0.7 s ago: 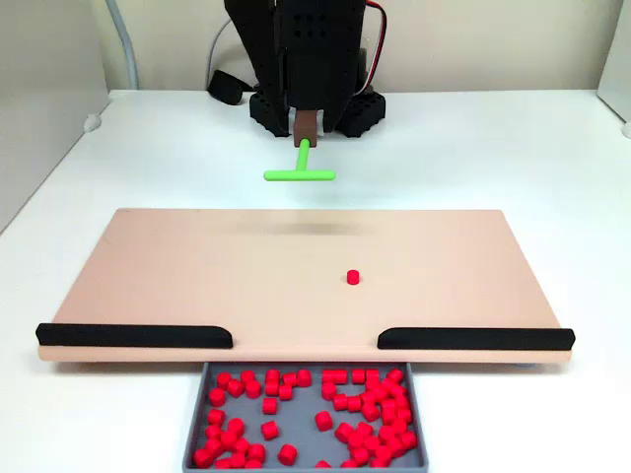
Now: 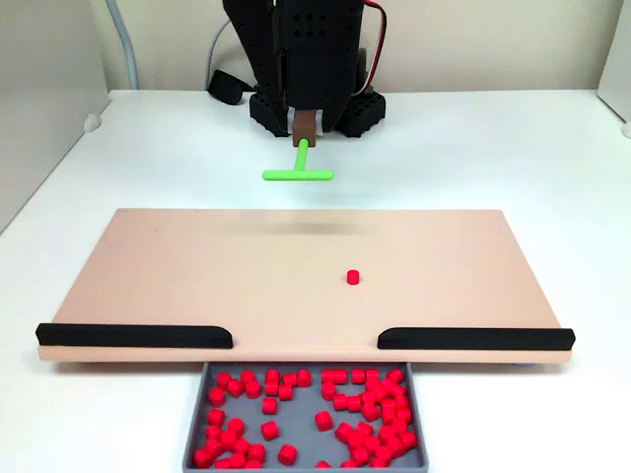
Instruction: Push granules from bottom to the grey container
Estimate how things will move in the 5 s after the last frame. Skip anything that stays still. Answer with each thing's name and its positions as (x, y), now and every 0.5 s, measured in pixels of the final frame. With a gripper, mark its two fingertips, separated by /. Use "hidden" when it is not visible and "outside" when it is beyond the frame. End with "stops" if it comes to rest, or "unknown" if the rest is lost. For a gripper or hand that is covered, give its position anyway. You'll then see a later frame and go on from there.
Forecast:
green T-shaped pusher with brown handle: (302, 151) (304, 152) (306, 153) (307, 155) (309, 163) (317, 177) (326, 194) (334, 212) (337, 222) (335, 228) (340, 235)
gripper: (293, 129)/(305, 129) (293, 131)/(306, 132) (298, 132)/(309, 132) (298, 132)/(311, 132) (299, 137)/(310, 137) (308, 156)/(318, 157) (323, 175)/(334, 175) (322, 195)/(334, 195) (322, 204)/(333, 204) (322, 208)/(332, 209) (329, 217)/(339, 217)

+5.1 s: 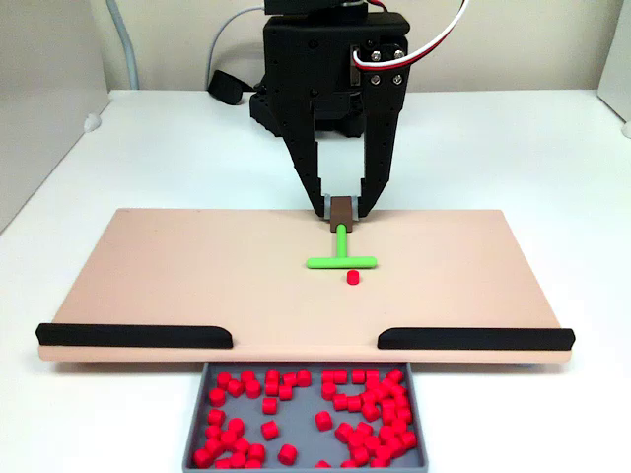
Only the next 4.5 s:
red cylindrical granule: (353, 277) (350, 293) (348, 308) (345, 324) (344, 345) (342, 366) (341, 386) stops
green T-shaped pusher with brown handle: (341, 236) (338, 252) (336, 267) (333, 283) (322, 258) (312, 232) (301, 207) (312, 142) (322, 130) (334, 130)
gripper: (329, 219)/(340, 219) (330, 227)/(342, 228) (327, 244)/(339, 245) (314, 268)/(325, 269) (310, 292)/(323, 293) (299, 298)/(313, 299) (290, 200)/(305, 201) (298, 117)/(312, 117) (304, 112)/(316, 112) (315, 112)/(327, 112)

